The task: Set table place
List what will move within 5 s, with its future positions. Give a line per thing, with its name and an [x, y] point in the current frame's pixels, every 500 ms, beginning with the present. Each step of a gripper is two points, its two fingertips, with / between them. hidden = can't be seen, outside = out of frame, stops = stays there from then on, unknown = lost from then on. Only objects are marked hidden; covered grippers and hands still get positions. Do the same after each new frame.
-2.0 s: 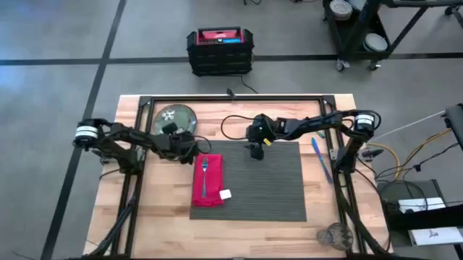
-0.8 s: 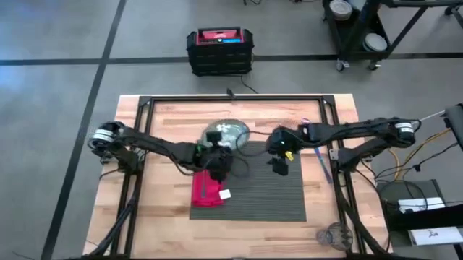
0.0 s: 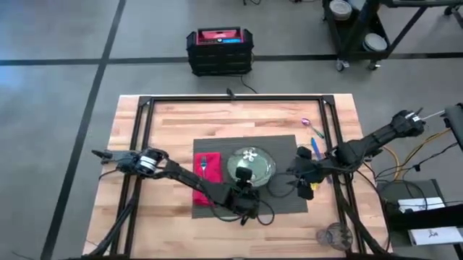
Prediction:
green floral plate: [251, 167] [250, 175] [250, 175] [243, 175] [237, 175] [236, 172] stops
gray ribbed placemat: [247, 176] [246, 181] [246, 181] [240, 181] [234, 181] [232, 178] stops
red cloth napkin: [208, 178] [205, 182] [205, 182] [199, 179] [193, 176] stops
iridescent fork: [204, 176] [201, 180] [201, 180] [195, 177] [190, 173] stops
left gripper: [245, 181]/[247, 183] [243, 188]/[249, 189] [210, 184]/[220, 186] [198, 179]/[205, 180] [186, 174]/[190, 174] [186, 172]/[190, 172] [185, 169]/[189, 169] [184, 167]/[188, 167] [184, 167]/[188, 167] [184, 158]/[189, 158] [186, 154]/[190, 154]
right gripper: [287, 183]/[292, 183] [284, 187]/[289, 187] [283, 186]/[287, 186] [276, 187]/[280, 187] [269, 188]/[273, 188] [264, 177]/[269, 177] [261, 159]/[266, 160] [270, 127]/[274, 129] [277, 116]/[281, 118] [276, 108]/[280, 111] [280, 93]/[284, 96]

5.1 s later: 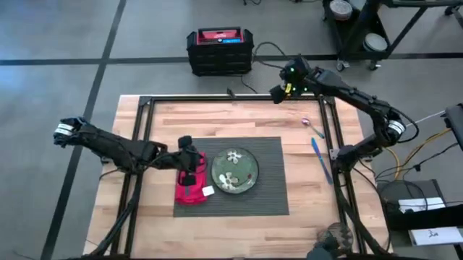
clear drinking glass: [335, 236] [335, 236] [335, 236] [335, 236] [335, 236] [335, 236] [335, 236] [333, 232] [303, 179] [279, 134] [273, 120]
right gripper: [281, 90]/[285, 92] [278, 98]/[282, 101] [275, 110]/[280, 113] [282, 145]/[288, 147] [309, 196]/[317, 198] [332, 223]/[344, 227] [330, 228]/[343, 232] [326, 226]/[332, 229] [298, 173]/[303, 176] [277, 128]/[281, 130] [272, 113]/[276, 115]

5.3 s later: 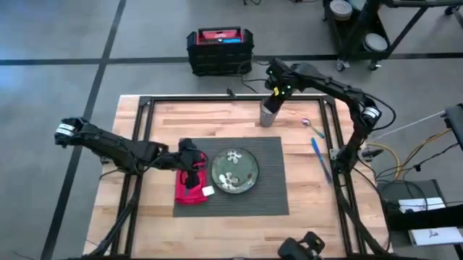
iridescent spoon: [313, 128] [313, 128] [313, 128] [313, 128] [313, 128] [313, 128] [313, 128] [310, 128] [306, 132] [302, 136] [299, 140]
right gripper: [269, 103]/[273, 105] [281, 103]/[291, 106] [297, 118]/[307, 113] [302, 125]/[310, 119] [305, 128]/[312, 122] [306, 127]/[311, 123] [307, 126]/[310, 123] [305, 126]/[308, 123] [302, 129]/[305, 127] [299, 133]/[302, 131] [295, 136]/[299, 135]

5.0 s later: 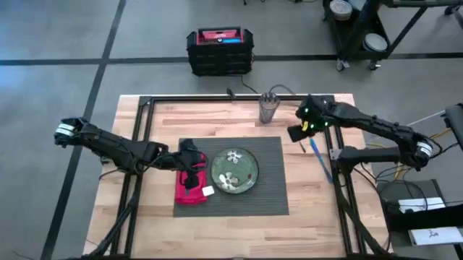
iridescent spoon: [299, 140] [272, 162] [277, 166] [278, 168] [278, 168] [278, 168] stops
right gripper: [295, 136]/[299, 135] [270, 158]/[274, 158] [274, 163]/[278, 162] [275, 163]/[279, 162] [274, 164]/[281, 163] [275, 168]/[282, 167] [276, 173]/[283, 172] [276, 176]/[283, 176] stops

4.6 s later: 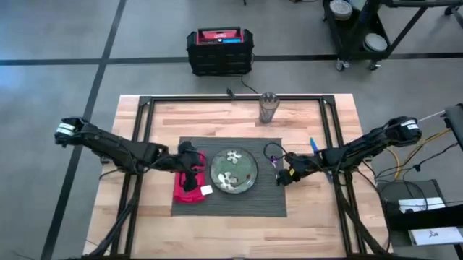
left gripper: [186, 159]/[190, 159] [187, 163]/[191, 163] [188, 167]/[193, 167] stops
right gripper: [275, 177]/[281, 177] [274, 175]/[280, 176] [274, 174]/[279, 175] [273, 172]/[279, 173] [274, 171]/[279, 173] [274, 172]/[279, 173] [275, 172]/[280, 174] [278, 170]/[284, 173] [280, 167]/[286, 171] [276, 167]/[282, 169] [273, 168]/[279, 170]

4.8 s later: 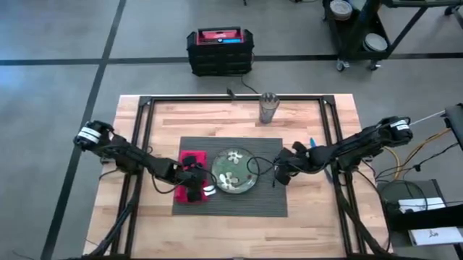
blue table knife: [321, 160] [321, 160] [321, 160] [321, 160] [321, 160] [321, 160] [321, 160] [318, 163] [312, 174] [306, 189] [300, 193]
left gripper: [189, 169]/[193, 169] [189, 169]/[193, 169] [189, 169]/[193, 169] [189, 169]/[193, 169] [189, 169]/[193, 169] [189, 169]/[193, 169] [188, 169]/[192, 169] [196, 173]/[200, 173] [205, 179]/[209, 179] [209, 183]/[213, 183] [207, 178]/[211, 178]
right gripper: [273, 167]/[279, 169] [273, 169]/[279, 171] [272, 172]/[280, 173] [271, 175]/[280, 176] [284, 155]/[291, 158] [301, 149]/[309, 150] [314, 152]/[320, 150] [312, 155]/[315, 154] [306, 166]/[310, 165] [301, 181]/[305, 179] [295, 184]/[299, 183]

